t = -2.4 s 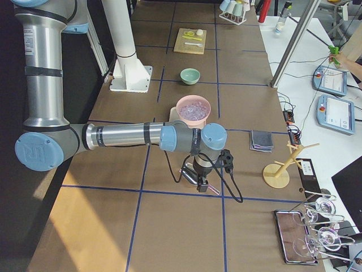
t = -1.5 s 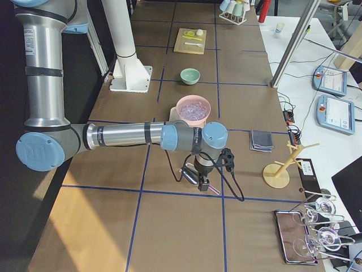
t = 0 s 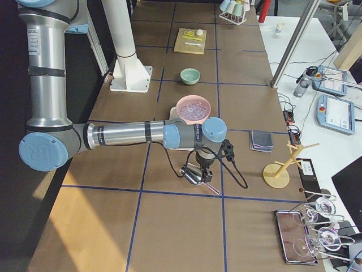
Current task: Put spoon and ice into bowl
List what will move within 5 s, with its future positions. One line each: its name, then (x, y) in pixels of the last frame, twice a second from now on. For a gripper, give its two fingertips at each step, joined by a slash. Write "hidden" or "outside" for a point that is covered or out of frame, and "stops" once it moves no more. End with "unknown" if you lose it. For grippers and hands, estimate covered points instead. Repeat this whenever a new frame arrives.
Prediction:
robot's left gripper: outside/(194, 0) outside/(193, 2) (197, 4)/(194, 8) (197, 9)/(195, 13) (200, 18)/(197, 21) (197, 33)/(194, 38) (197, 39)/(193, 45) (196, 40)/(193, 46) (195, 42)/(193, 46) (195, 43)/(193, 46) (193, 45)/(193, 46)
robot's right gripper: (198, 161)/(203, 179) (198, 160)/(204, 178) (198, 155)/(203, 173) (199, 138)/(202, 155) (198, 131)/(200, 147) stops

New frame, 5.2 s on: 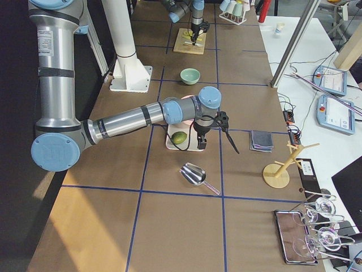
white spoon: (193, 44) (191, 51) (189, 58) (187, 65) (185, 71) (185, 74) (186, 75) hidden hidden hidden hidden
robot's left gripper: (193, 45)/(193, 46) (193, 47)/(193, 48) (186, 58)/(186, 59) (186, 67)/(186, 68) (185, 69)/(185, 70) (185, 69)/(185, 72) (188, 66)/(188, 70) (192, 48)/(192, 51) (192, 36)/(191, 40) stops
robot's right gripper: (197, 131)/(199, 147) (197, 131)/(199, 147) (197, 131)/(199, 147) (197, 131)/(199, 148) (197, 131)/(199, 148) (196, 131)/(199, 148) (196, 129)/(198, 145) (201, 112)/(201, 126) (202, 93)/(198, 105) (197, 102)/(191, 111) (194, 104)/(188, 114)

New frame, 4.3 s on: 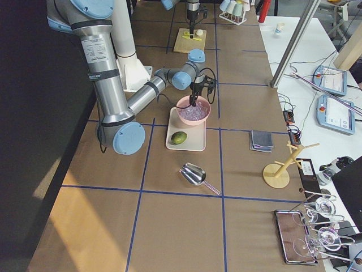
clear ice cube: (188, 110) (188, 110) (188, 110) (188, 110) (190, 94) (187, 80) (185, 73) hidden hidden hidden hidden
robot's left gripper: (192, 35)/(191, 39) (192, 34)/(191, 39) (192, 34)/(191, 39) (192, 34)/(191, 39) (192, 34)/(191, 39) (192, 34)/(191, 38) (191, 33)/(191, 37) (191, 32)/(190, 36) (190, 30)/(190, 34) (192, 17)/(190, 22) outside/(195, 4)
robot's right gripper: (199, 97)/(194, 107) (195, 105)/(189, 114) (192, 105)/(186, 114) (190, 108)/(188, 111) (190, 93)/(189, 96) (183, 75)/(182, 77) (186, 71)/(185, 73) (187, 71)/(186, 76) (197, 68)/(192, 79) (205, 89)/(201, 102) (197, 128)/(196, 144)

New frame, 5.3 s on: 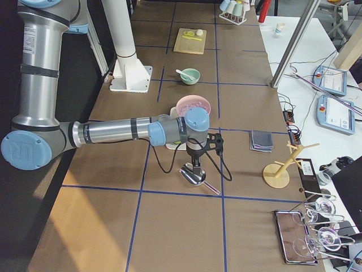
robot's right gripper: (195, 153)/(196, 171) (194, 171)/(198, 191) (193, 172)/(197, 191) (193, 173)/(197, 193) (194, 172)/(198, 192) (196, 171)/(200, 190) (195, 171)/(199, 191) (195, 170)/(199, 190) (195, 171)/(199, 190) (195, 170)/(199, 190) (194, 168)/(197, 187)

